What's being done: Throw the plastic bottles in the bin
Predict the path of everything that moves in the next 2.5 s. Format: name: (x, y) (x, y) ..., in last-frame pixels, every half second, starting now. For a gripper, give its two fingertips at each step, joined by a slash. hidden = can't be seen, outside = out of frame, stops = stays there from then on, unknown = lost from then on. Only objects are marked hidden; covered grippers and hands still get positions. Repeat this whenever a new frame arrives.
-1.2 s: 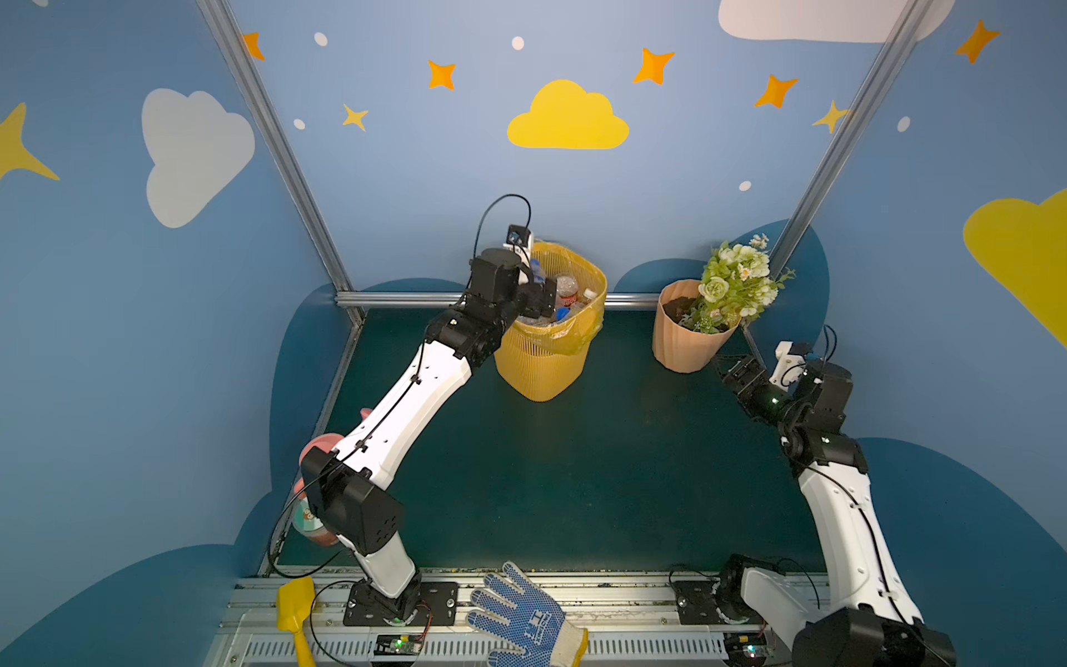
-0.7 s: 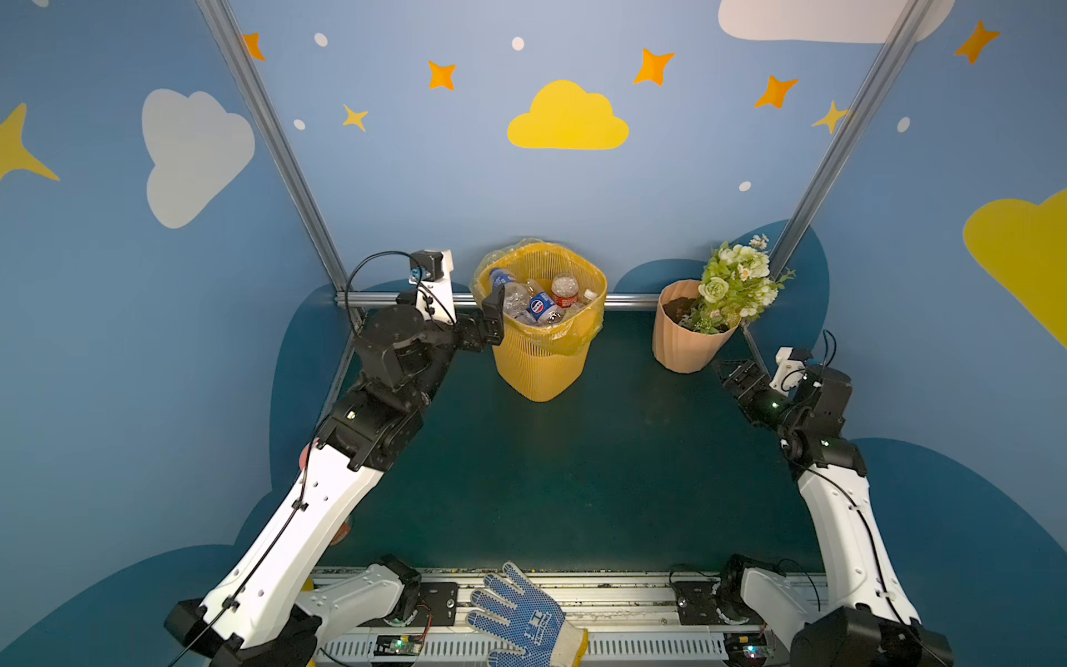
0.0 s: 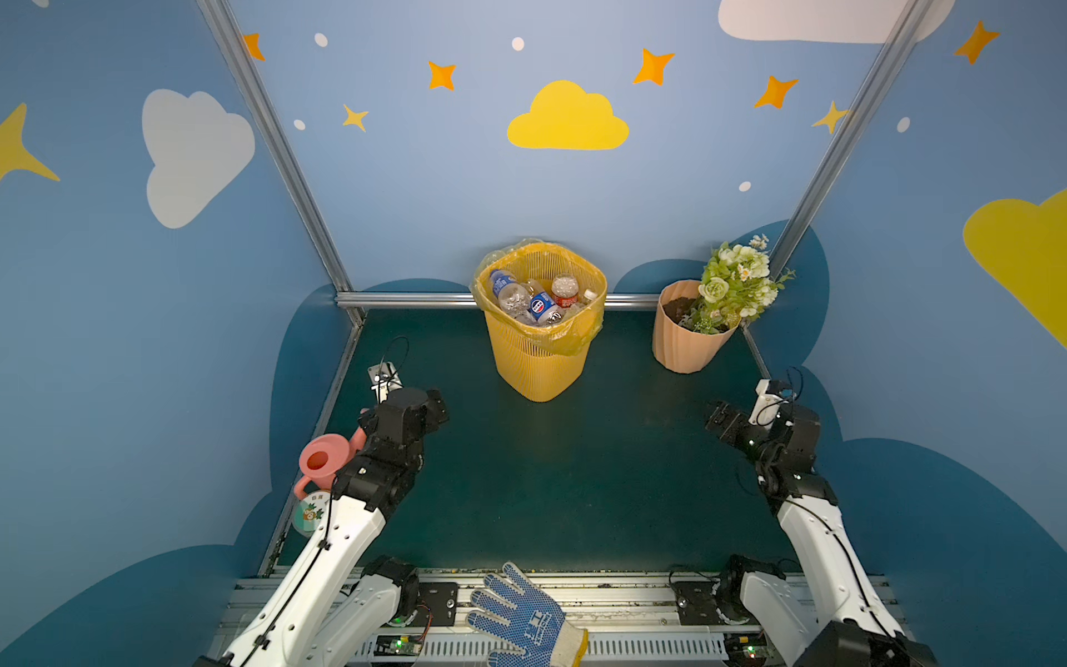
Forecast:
left gripper: (435, 392)/(445, 415) (420, 415)/(437, 433) (417, 417)/(436, 434) (425, 409)/(440, 427) (434, 402)/(446, 423) (435, 404)/(447, 424)
right gripper: (705, 425)/(722, 402) (675, 436)/(679, 416) (667, 430)/(670, 411) stops

